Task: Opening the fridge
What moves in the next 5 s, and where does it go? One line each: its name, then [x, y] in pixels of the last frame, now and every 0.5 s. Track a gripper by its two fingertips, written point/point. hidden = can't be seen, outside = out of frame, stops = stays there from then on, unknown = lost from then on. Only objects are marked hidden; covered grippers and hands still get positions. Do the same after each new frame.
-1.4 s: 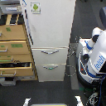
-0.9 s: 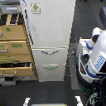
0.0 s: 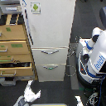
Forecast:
robot's right gripper: [34, 82]/[39, 90] [35, 72]/[41, 79] [34, 64]/[41, 70] [34, 52]/[41, 56] [34, 42]/[42, 44] [32, 39]/[40, 42] [29, 36]/[37, 39] [27, 34]/[35, 37] [24, 34]/[32, 36] [24, 31]/[32, 33] [25, 27]/[31, 29]

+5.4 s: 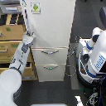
white fridge door: [49, 22] [49, 22] [49, 23] [48, 26] [48, 31] [59, 39] [75, 42] [85, 40] [88, 37] [89, 36] [90, 35]
robot's right gripper: [28, 32]/[31, 33] [29, 35]/[31, 36] [29, 36]/[30, 36] [30, 43]/[31, 44] [21, 57]/[21, 58] [7, 82]/[7, 82] outside/[1, 80] [16, 63]/[20, 67] [32, 53]/[38, 58] [55, 44]/[61, 52] [76, 40]/[82, 48]

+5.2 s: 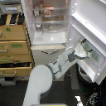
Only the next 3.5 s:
white fridge door: [90, 35] [91, 33] [91, 33] [91, 33] [90, 34] stops
robot's right gripper: [83, 41]/[89, 50] [97, 47]/[104, 56] [99, 56]/[104, 67] [88, 58]/[91, 67] [64, 53]/[68, 60] [54, 54]/[58, 60] [47, 57]/[51, 64] [38, 64]/[43, 72]

